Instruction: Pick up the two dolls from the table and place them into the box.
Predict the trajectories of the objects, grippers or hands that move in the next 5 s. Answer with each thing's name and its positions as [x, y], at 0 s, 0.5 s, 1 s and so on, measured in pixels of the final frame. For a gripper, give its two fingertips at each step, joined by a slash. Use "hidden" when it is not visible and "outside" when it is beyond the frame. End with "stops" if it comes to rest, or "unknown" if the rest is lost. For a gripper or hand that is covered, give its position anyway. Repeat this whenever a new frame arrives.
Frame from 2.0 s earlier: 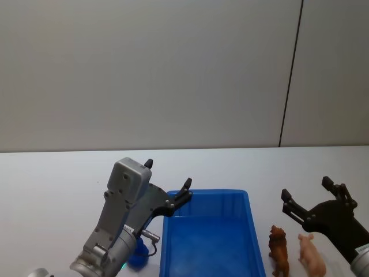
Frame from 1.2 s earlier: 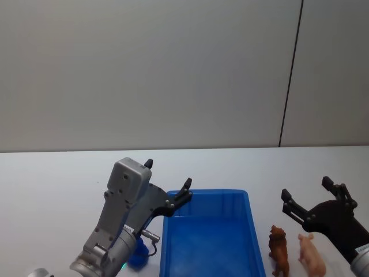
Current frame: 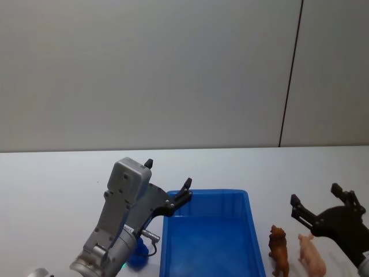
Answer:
pink toy pig: [312, 256] [312, 256] [312, 256] [312, 256] [312, 256] [311, 250] [304, 225] [274, 232] [229, 262] [210, 274] [210, 274]
robot's right gripper: [293, 198]/[331, 187] [301, 220]/[339, 209] [305, 243]/[343, 231] [303, 260]/[341, 249] [304, 268]/[329, 260] [306, 266]/[320, 261] [303, 239]/[317, 233] [274, 218]/[288, 212] [228, 224]/[248, 213] [226, 226]/[260, 209] [256, 223]/[292, 208]

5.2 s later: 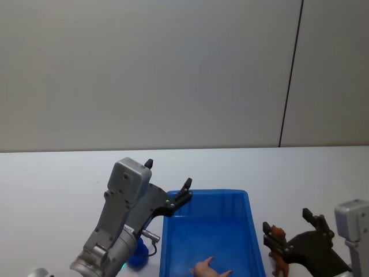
brown toy lion: [279, 251] [280, 251] [280, 250] [281, 250] [280, 237] [268, 219] [242, 228] [227, 258] [224, 252] stops
robot's left gripper: [150, 162]/[187, 181] [150, 162]/[187, 181] [150, 162]/[187, 181] [150, 162]/[187, 181] [150, 162]/[187, 181] [150, 162]/[187, 181] [150, 162]/[187, 181] [150, 162]/[187, 181] [150, 162]/[187, 181] [150, 162]/[187, 181] [141, 167]/[178, 184]
robot's right gripper: [266, 226]/[303, 213] [275, 243]/[313, 231] [271, 259]/[307, 248] [276, 264]/[296, 258] [282, 258]/[292, 256] [270, 233]/[280, 230] [233, 219]/[245, 214] [213, 223]/[240, 209] [231, 220]/[267, 206] [257, 221]/[295, 210] [265, 222]/[305, 211]

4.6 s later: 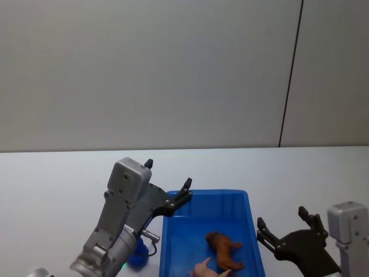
blue round-topped toy: [137, 253] [137, 253] [137, 253] [137, 253] [137, 253] [137, 253] [137, 253] [137, 243] [138, 228] [149, 203] [179, 194]
robot's left gripper: [150, 162]/[187, 181] [137, 170]/[173, 186] [118, 186]/[154, 202] [112, 206]/[146, 220] [112, 219]/[146, 234] [116, 226]/[148, 241] [127, 232]/[150, 244] [136, 237]/[145, 241] [136, 219]/[143, 223] [147, 189]/[150, 192] [177, 179]/[182, 183]
robot's right gripper: [260, 222]/[298, 210] [266, 222]/[305, 212] [268, 222]/[307, 212] stops

